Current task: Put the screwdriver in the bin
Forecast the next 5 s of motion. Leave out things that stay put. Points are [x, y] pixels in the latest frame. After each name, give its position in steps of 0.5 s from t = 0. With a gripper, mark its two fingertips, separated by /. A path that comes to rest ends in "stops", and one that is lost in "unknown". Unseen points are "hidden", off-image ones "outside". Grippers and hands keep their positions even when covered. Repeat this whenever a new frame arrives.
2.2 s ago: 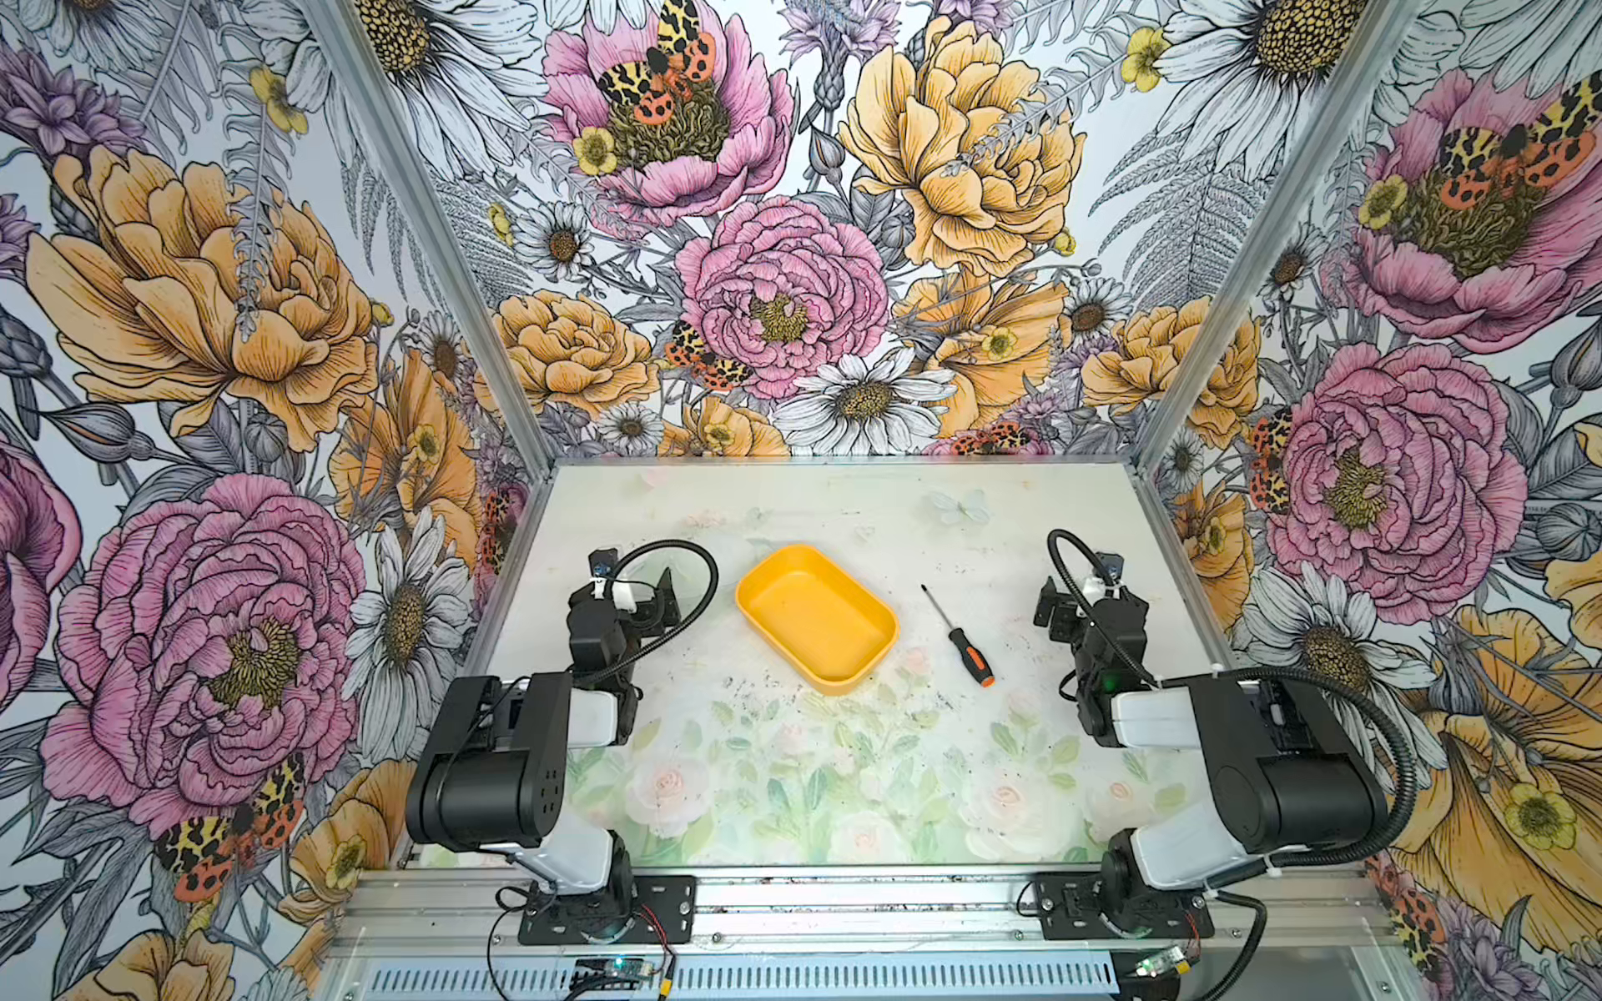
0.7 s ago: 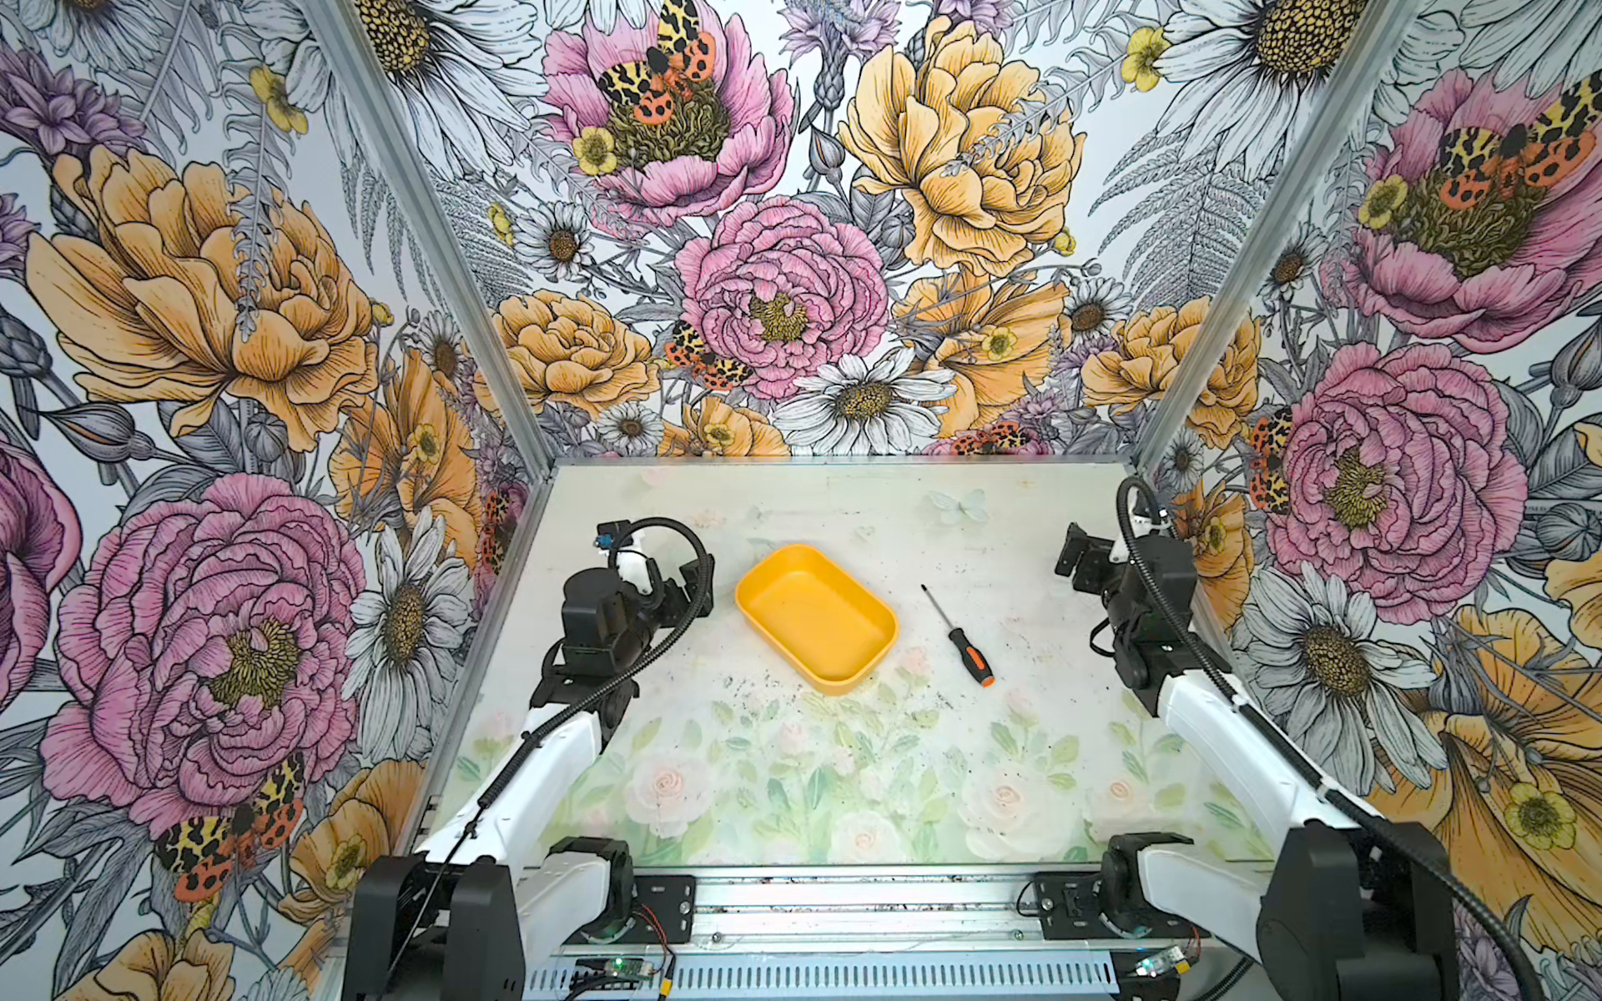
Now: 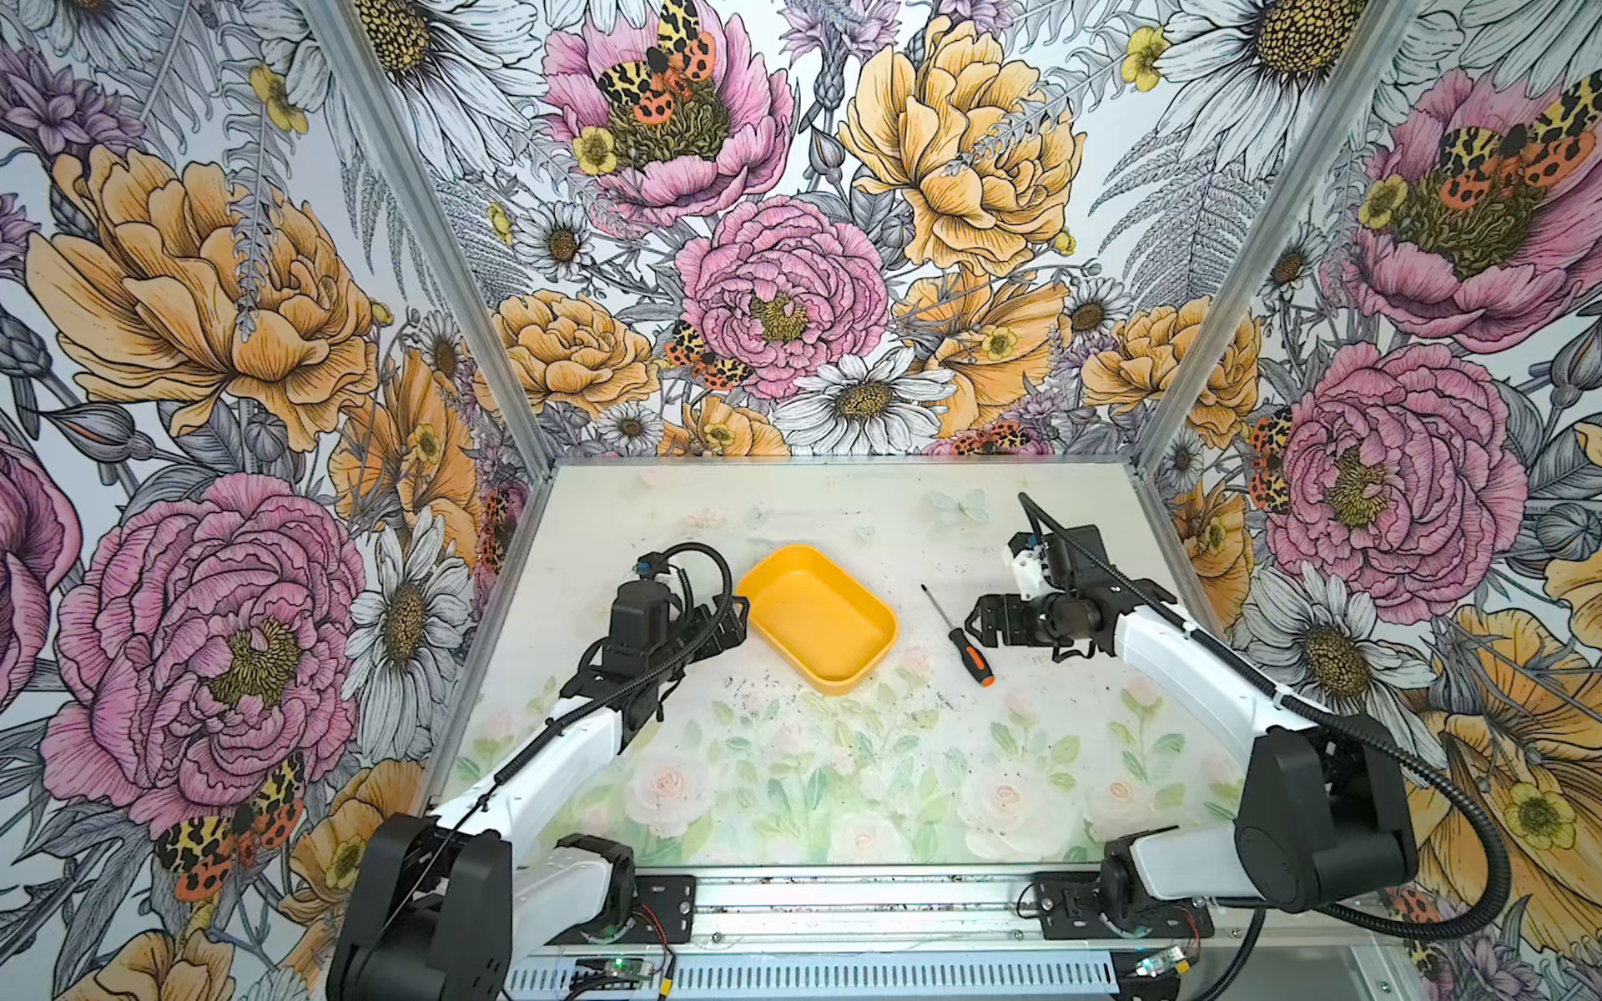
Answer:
black and orange screwdriver: [959, 638] [959, 638] [959, 638] [959, 638] [960, 636] [959, 619] [931, 560] [871, 496] [829, 558] [829, 598] [831, 611]
right gripper: [966, 631]/[981, 603] [959, 653]/[974, 623] [956, 656]/[981, 638] [959, 661]/[986, 646] [964, 661]/[985, 649] [960, 645]/[980, 635] [929, 586]/[949, 575] [869, 529]/[889, 517] [832, 591]/[851, 578] [834, 623]/[854, 608] [836, 631]/[856, 618]

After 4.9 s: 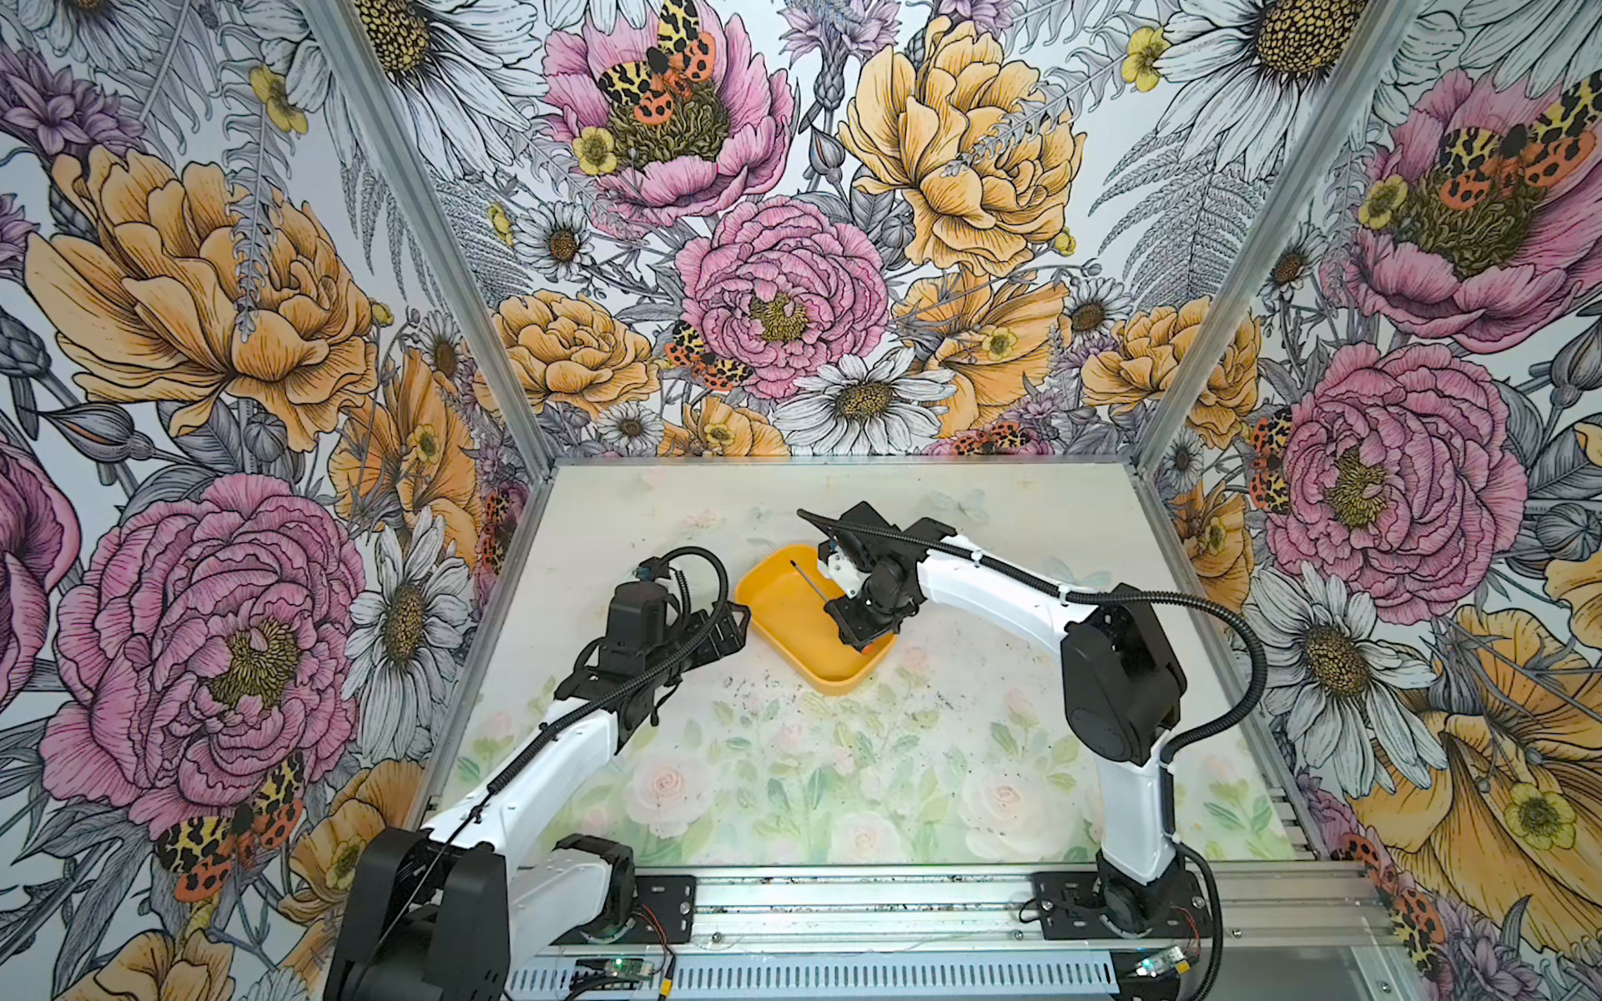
left gripper: [733, 601]/[748, 608] [733, 602]/[748, 609] [733, 603]/[748, 611] [730, 603]/[746, 611] [729, 605]/[744, 613] [728, 606]/[743, 613] [728, 606]/[743, 613] [728, 606]/[743, 613] [728, 606]/[743, 613] [720, 602]/[737, 607] [681, 583]/[706, 578]
right gripper: [836, 631]/[856, 616] [836, 633]/[856, 621] [836, 636]/[856, 623] [834, 638]/[854, 626] [834, 638]/[854, 626] [834, 639]/[854, 627] [832, 641]/[855, 626] [829, 641]/[859, 623] [829, 636]/[858, 619] [848, 611]/[873, 593] [944, 578]/[959, 553]

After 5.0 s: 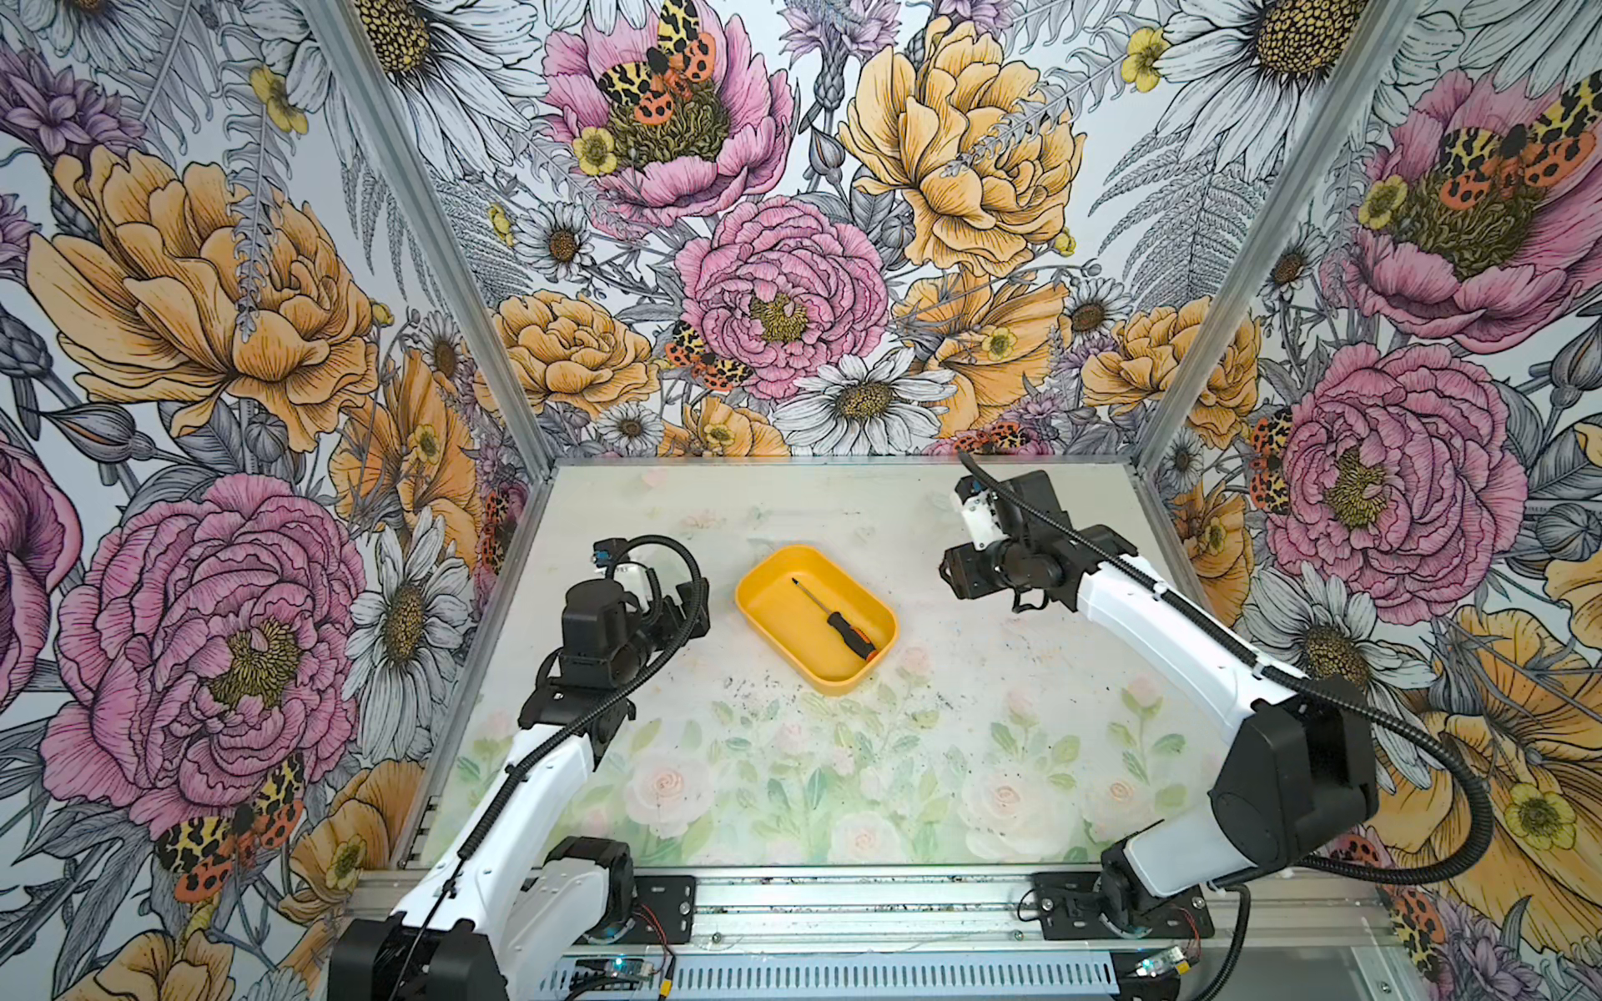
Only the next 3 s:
left gripper: [681, 583]/[706, 578] [638, 576]/[676, 568] [603, 581]/[651, 576] [606, 581]/[656, 576] stops
right gripper: [944, 578]/[959, 553] [1011, 596]/[1029, 571] [1059, 578]/[1101, 581] [1056, 598]/[1104, 596] [1059, 591]/[1106, 591] [1054, 583]/[1101, 583] [1051, 578]/[1099, 581]

